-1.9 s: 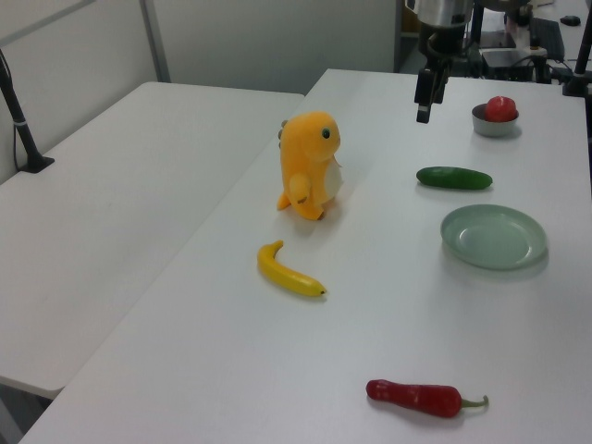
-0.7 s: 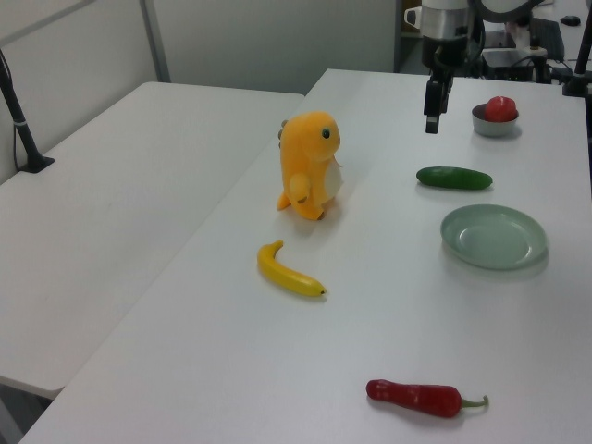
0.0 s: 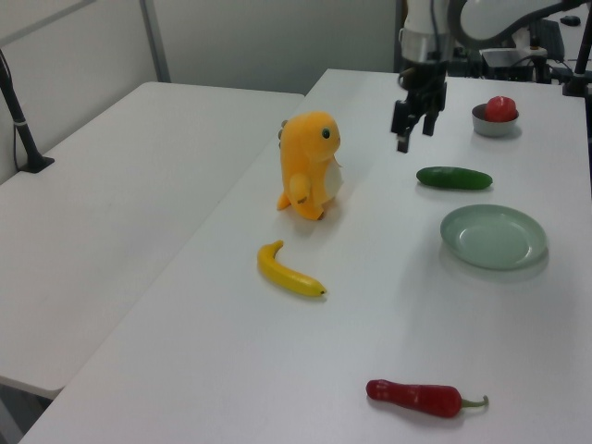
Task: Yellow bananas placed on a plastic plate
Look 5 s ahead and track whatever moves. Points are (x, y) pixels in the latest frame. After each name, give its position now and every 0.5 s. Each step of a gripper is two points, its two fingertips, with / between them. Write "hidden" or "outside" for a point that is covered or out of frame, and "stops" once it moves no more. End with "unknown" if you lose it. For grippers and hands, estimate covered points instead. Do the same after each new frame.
yellow banana: (286, 274) (286, 274) (286, 274) (286, 274) (286, 274) (286, 274) (286, 274) (290, 275) (287, 264) (292, 241) (310, 224)
gripper: (428, 136)/(405, 152) (394, 164)/(359, 174) (354, 202)/(315, 210) (326, 221)/(286, 226) (307, 251)/(269, 258) (308, 264)/(272, 275) (308, 264)/(272, 276) (294, 275)/(282, 279) (291, 271)/(280, 275) (290, 238)/(279, 242) (309, 225)/(299, 229)

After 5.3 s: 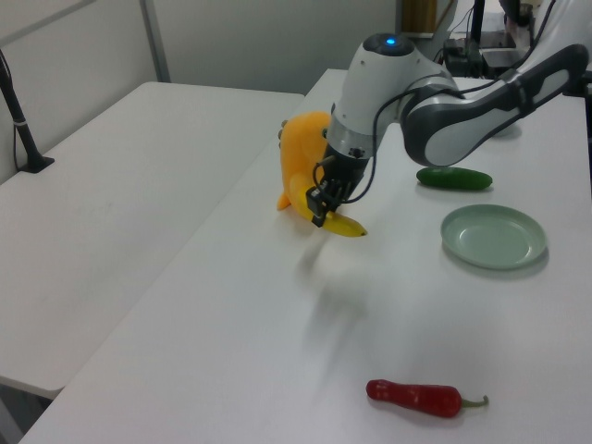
yellow banana: (322, 216) (377, 201) (441, 180) (487, 185) (494, 206) (489, 236) stops
gripper: (326, 219)/(317, 224) (375, 207)/(367, 214) (444, 180)/(438, 188) (494, 190)/(491, 200) (498, 200)/(495, 211) (499, 190)/(491, 223) (481, 170)/(470, 202) (456, 122)/(435, 145) (441, 100)/(418, 117) (432, 88)/(409, 101) (430, 90)/(408, 103)

